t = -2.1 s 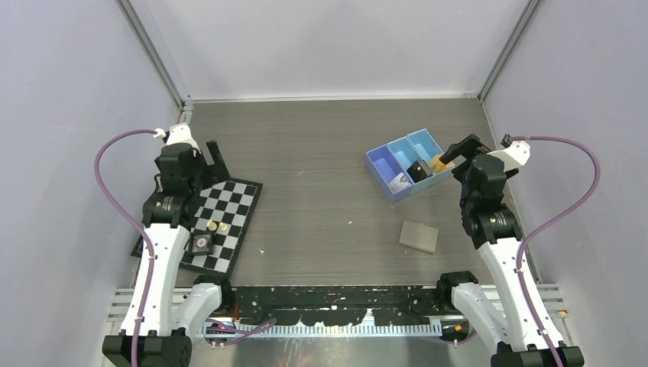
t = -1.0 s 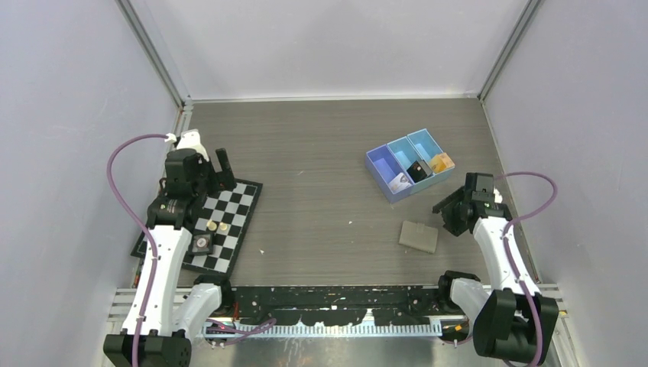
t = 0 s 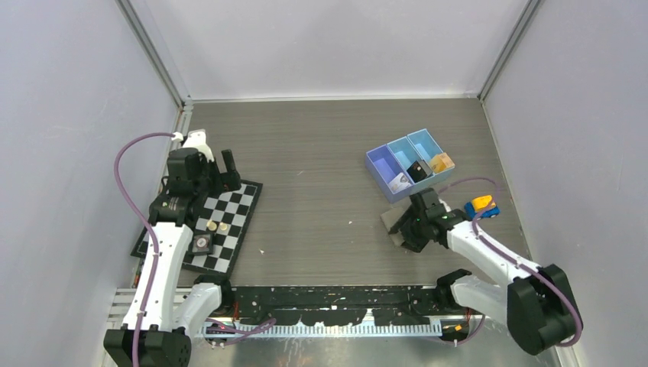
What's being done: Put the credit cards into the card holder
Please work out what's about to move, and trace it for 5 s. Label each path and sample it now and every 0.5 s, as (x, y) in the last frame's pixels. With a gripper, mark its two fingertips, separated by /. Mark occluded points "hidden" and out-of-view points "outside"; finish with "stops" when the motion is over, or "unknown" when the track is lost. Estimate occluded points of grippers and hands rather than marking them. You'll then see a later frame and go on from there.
grey card holder with blue lining: (399, 224) (394, 221) (394, 221) (389, 218) (375, 213) (356, 201) (343, 183) (339, 187) (334, 204) (333, 215) hidden
robot's left gripper: (207, 180)/(238, 175) (225, 183)/(255, 180) (232, 182)/(261, 180) (233, 183)/(261, 181) (257, 183)/(282, 186) (312, 204)/(329, 201) (327, 191)/(333, 189) (332, 191)/(333, 191) (324, 217)/(325, 218) (313, 210)/(321, 219) (260, 181)/(284, 182)
robot's right gripper: (391, 232)/(402, 244) (365, 214)/(380, 223) (401, 218)/(419, 228) (397, 223)/(404, 226) (390, 223)/(390, 223) (363, 208)/(363, 208) (351, 186)/(351, 186) (355, 177)/(361, 180) (338, 195)/(343, 194) (335, 202)/(335, 202) (325, 194)/(325, 194)

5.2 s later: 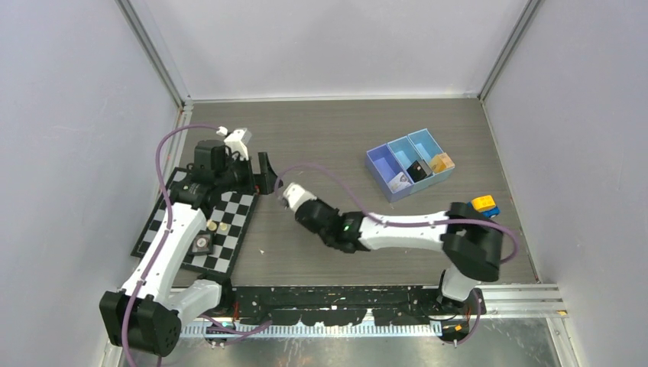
grey card holder with blue lining: hidden hidden (331, 219) (331, 219) (331, 219) (329, 220) (327, 222) (327, 229) (329, 236) (333, 239) (337, 242)
robot's left gripper: (258, 181)/(282, 182) (268, 200)/(289, 196) (301, 221)/(319, 221) (311, 214)/(325, 215) (318, 216)/(327, 218) (319, 215)/(323, 217) (319, 216)/(323, 217) (319, 216)/(322, 216) (309, 210)/(321, 212) (314, 222)/(328, 227) (315, 224)/(327, 228)
robot's right gripper: (317, 206)/(319, 204) (318, 204)/(332, 194) (341, 202)/(347, 202) (339, 211)/(344, 211) (335, 216)/(340, 216) (332, 220)/(335, 220) (332, 224)/(332, 224) (329, 233)/(329, 233) (331, 228)/(331, 228) stops

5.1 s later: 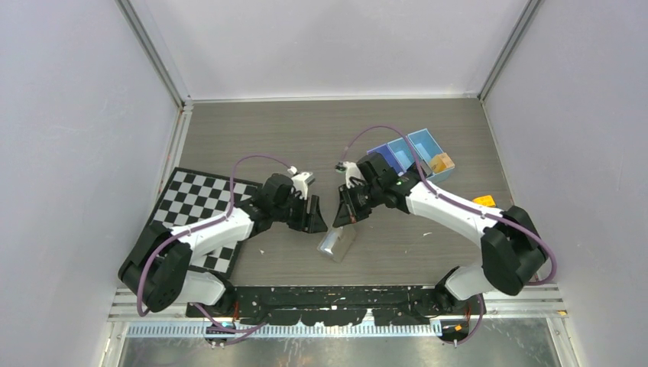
grey card holder with blue lining: (337, 242) (350, 241) (355, 243) (360, 245) (365, 246) (368, 247) hidden hidden hidden hidden (338, 235)
robot's left gripper: (315, 225)/(327, 228) (316, 228)/(329, 229) (329, 236)/(341, 236) (338, 241)/(349, 242) (353, 241)/(364, 247) (371, 245)/(381, 257) (359, 241)/(360, 241) (334, 229)/(335, 229) (344, 238)/(345, 238) (345, 239)/(346, 240) (338, 234)/(350, 242)
robot's right gripper: (336, 225)/(336, 225) (359, 229)/(359, 229) (368, 230)/(368, 230) (371, 230)/(371, 230) (384, 235)/(385, 235) (385, 231)/(385, 231) (385, 221)/(389, 222) (367, 213)/(377, 219) (350, 213)/(359, 222) (350, 222)/(356, 228) (355, 226)/(355, 226)

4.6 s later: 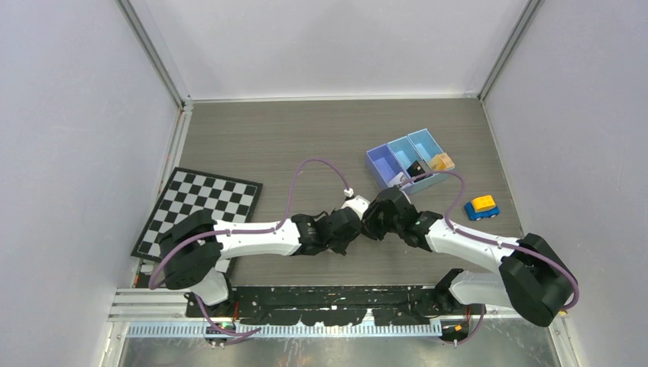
robot's left gripper: (345, 239)/(346, 240) (338, 233)/(351, 242) (322, 212)/(338, 218) (314, 217)/(323, 218) (316, 221)/(320, 222) (324, 222)/(326, 222) (333, 223)/(334, 223) (319, 224)/(320, 224) stops
robot's right gripper: (351, 222)/(355, 227) (355, 226)/(355, 226) (358, 227)/(358, 227) (358, 227)/(358, 227) (358, 228)/(358, 228) (362, 230)/(362, 230) (363, 232)/(363, 232) (366, 223)/(373, 228) (352, 204)/(361, 207) (321, 216)/(327, 218) (343, 224)/(349, 225)

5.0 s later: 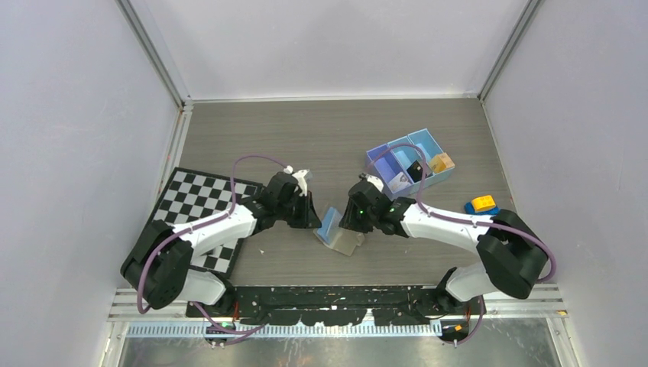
grey card holder with blue lining: (339, 231) (342, 232) (342, 231) (341, 231) (340, 228) (340, 218) (339, 208) (332, 215) (325, 222) stops
robot's left gripper: (320, 224)/(321, 224) (325, 225)/(326, 225) (327, 225)/(329, 225) (322, 224)/(326, 225) (318, 223)/(331, 223) (321, 223)/(322, 223) (323, 200)/(324, 200) (313, 206)/(314, 206) (310, 210)/(311, 210) stops
robot's right gripper: (341, 224)/(347, 225) (354, 210)/(365, 214) (338, 217)/(344, 219) (341, 230)/(346, 231) (336, 228)/(343, 230) (339, 204)/(355, 207) (406, 148)/(423, 154) (422, 158)/(440, 162) (447, 156)/(465, 160) (441, 163)/(461, 164) (437, 168)/(455, 167)

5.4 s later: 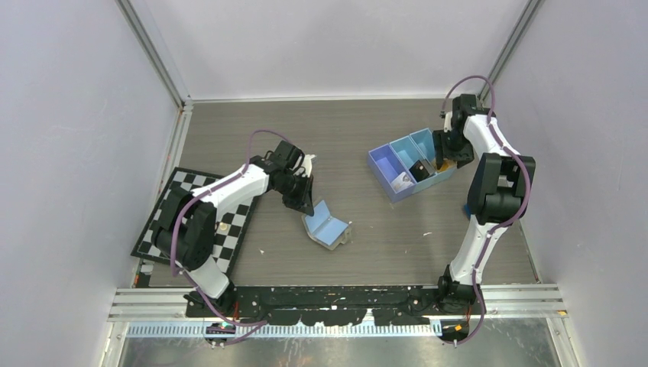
grey card holder with blue lining: (327, 226) (327, 227) (327, 227) (328, 228) (328, 229) (329, 229) (329, 229) (330, 229) (333, 230) (338, 234) (341, 235)
orange credit card: (443, 163) (447, 162) (448, 162) (448, 162) (447, 162) (445, 161) (444, 157) (444, 146) (420, 144) (362, 184) (337, 222)
robot's left gripper: (311, 213)/(312, 213) (312, 214)/(313, 214) (312, 214)/(314, 214) (313, 214)/(314, 215) (313, 215)/(315, 215) (314, 215)/(315, 215) (314, 215)/(315, 215) (315, 215)/(316, 215) (317, 211)/(318, 211) (321, 225)/(322, 225) (323, 228)/(324, 228)
robot's right gripper: (440, 168)/(458, 167) (444, 167)/(462, 166) (447, 166)/(463, 164) (448, 165)/(463, 164) (450, 163)/(460, 162) (451, 161)/(455, 161) (447, 159)/(447, 159) (451, 147)/(451, 147) (426, 139)/(426, 139) (365, 188)/(365, 188) (348, 226)/(348, 226)

